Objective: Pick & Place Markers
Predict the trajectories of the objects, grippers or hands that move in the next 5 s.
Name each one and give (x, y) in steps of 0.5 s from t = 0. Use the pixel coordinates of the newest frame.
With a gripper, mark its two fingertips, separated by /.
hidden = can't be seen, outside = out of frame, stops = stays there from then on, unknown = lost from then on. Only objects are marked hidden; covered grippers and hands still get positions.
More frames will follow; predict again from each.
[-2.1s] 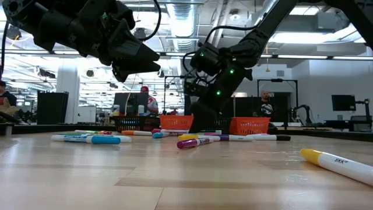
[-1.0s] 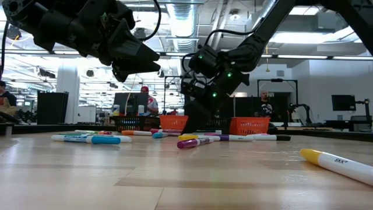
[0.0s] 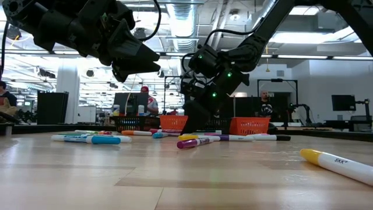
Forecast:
pink-capped marker: (168, 131) (177, 120) (190, 94) (208, 90) (228, 103) (240, 110) hidden hidden hidden hidden hidden
robot's left gripper: (159, 68)/(158, 60) (159, 68)/(158, 60) (159, 68)/(158, 60) (159, 68)/(158, 60) (159, 68)/(157, 59) (159, 68)/(157, 59) (159, 68)/(157, 59) (159, 68)/(157, 59) (159, 68)/(157, 59) (163, 68)/(162, 64) (166, 77)/(166, 72)
robot's right gripper: (184, 139)/(185, 138) (192, 124)/(193, 123) (204, 94)/(205, 94) (229, 89)/(232, 88) (246, 110)/(249, 109) (251, 111)/(254, 109) (250, 112)/(255, 109) (244, 102)/(248, 99) (215, 79)/(217, 80) (226, 86)/(225, 85) (216, 70)/(217, 71)

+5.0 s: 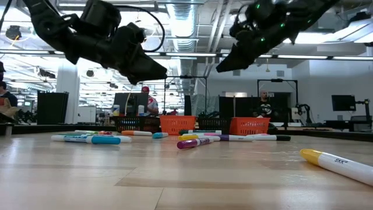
dark green-capped marker: (200, 132) (200, 132) (200, 132) (200, 132) (200, 132) (200, 132) (201, 131) (202, 122) (209, 98) (227, 96) (237, 107)
robot's right gripper: (216, 70)/(217, 71) (212, 102)/(211, 103) (213, 120)/(213, 119) (214, 120)/(214, 120) (216, 137)/(216, 136) (221, 138)/(220, 138) (227, 138)/(226, 137) (225, 132)/(224, 132) (227, 101)/(226, 101) (241, 95)/(242, 95) (250, 116)/(252, 116)

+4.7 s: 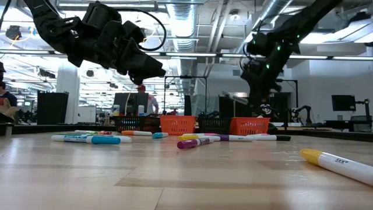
dark green-capped marker: (235, 98) (237, 110) hidden hidden hidden hidden hidden hidden hidden hidden hidden
robot's left gripper: (165, 73)/(161, 67) (165, 73)/(161, 67) (165, 73)/(161, 67) (165, 73)/(161, 67) (154, 98)/(151, 95) (150, 101)/(147, 96) (133, 101)/(128, 94) (131, 116)/(123, 109) (121, 86)/(107, 79) (108, 114)/(99, 117) (113, 124)/(104, 128)
robot's right gripper: (248, 106)/(250, 106) (250, 117)/(252, 117) (250, 117)/(254, 117) (237, 94)/(239, 95) (225, 84)/(225, 84) (221, 77)/(220, 80) (238, 80)/(236, 85) (268, 75)/(264, 82) (275, 69)/(270, 75) (257, 72)/(253, 75) (240, 81)/(237, 81)

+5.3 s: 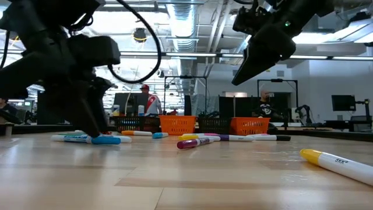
light blue-capped marker: (86, 139) (84, 134) (83, 128) (136, 51) (140, 36) (141, 35) (141, 34) (140, 34) (143, 54) (157, 69) (178, 76)
robot's left gripper: (105, 132)/(96, 136) (94, 142)/(87, 145) (104, 128)/(102, 129) (154, 42)/(154, 40) (158, 26)/(157, 23) (159, 23)/(158, 20) (159, 23)/(158, 20) (159, 23)/(158, 19) (155, 37)/(157, 31) (141, 32)/(143, 27) (140, 54)/(140, 51)
robot's right gripper: (235, 84)/(233, 84) (235, 84)/(233, 84) (229, 79)/(228, 79) (204, 32)/(203, 39) (199, 5)/(196, 17) (170, 15)/(169, 26) (159, 6)/(159, 16) (158, 9)/(158, 11) (161, 29)/(161, 30) (170, 46)/(170, 47) (185, 48)/(186, 49)

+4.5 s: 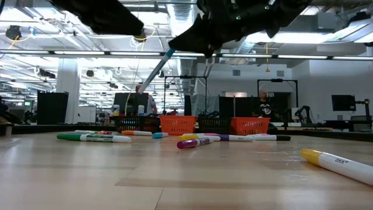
light blue-capped marker: (157, 69) (178, 76) (200, 85) (214, 99) (214, 111) (211, 116) hidden hidden hidden hidden hidden
robot's left gripper: (141, 32)/(143, 27) (140, 54)/(140, 51) (138, 79)/(139, 79) (140, 83)/(143, 81) (142, 82)/(144, 78) (143, 82)/(143, 78) (141, 84)/(140, 79) (120, 113)/(113, 110) (101, 124)/(94, 122) (96, 126)/(91, 126) (86, 139)/(83, 140)
robot's right gripper: (170, 46)/(170, 47) (185, 48)/(186, 49) (205, 71)/(205, 71) (218, 75)/(218, 76) (211, 100)/(211, 101) (211, 102)/(213, 104) (205, 94)/(209, 97) (192, 79)/(192, 84) (197, 83)/(196, 87) stops

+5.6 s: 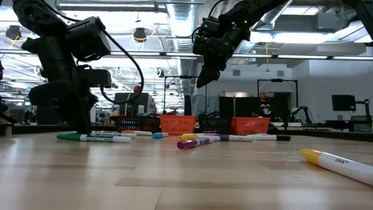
dark blue-capped marker: (105, 135) (120, 120) (135, 106) (148, 91) (150, 86) (152, 86) (154, 86) (163, 98) (178, 107) (183, 91) (210, 97)
robot's left gripper: (86, 140)/(85, 140) (98, 133)/(97, 133) (122, 111)/(122, 112) (139, 95)/(139, 96) (144, 89)/(144, 90) (145, 88)/(145, 89) (146, 87)/(146, 88) (138, 90)/(139, 93) (126, 79)/(128, 81) stops
robot's right gripper: (198, 84)/(197, 87) (191, 81)/(189, 85) (169, 77)/(167, 79) (166, 75)/(164, 76) (168, 77)/(166, 79) (167, 80)/(167, 80) (168, 80)/(168, 80) (177, 90)/(177, 90) (194, 101)/(194, 101) (193, 84)/(193, 84) (222, 84)/(222, 84)

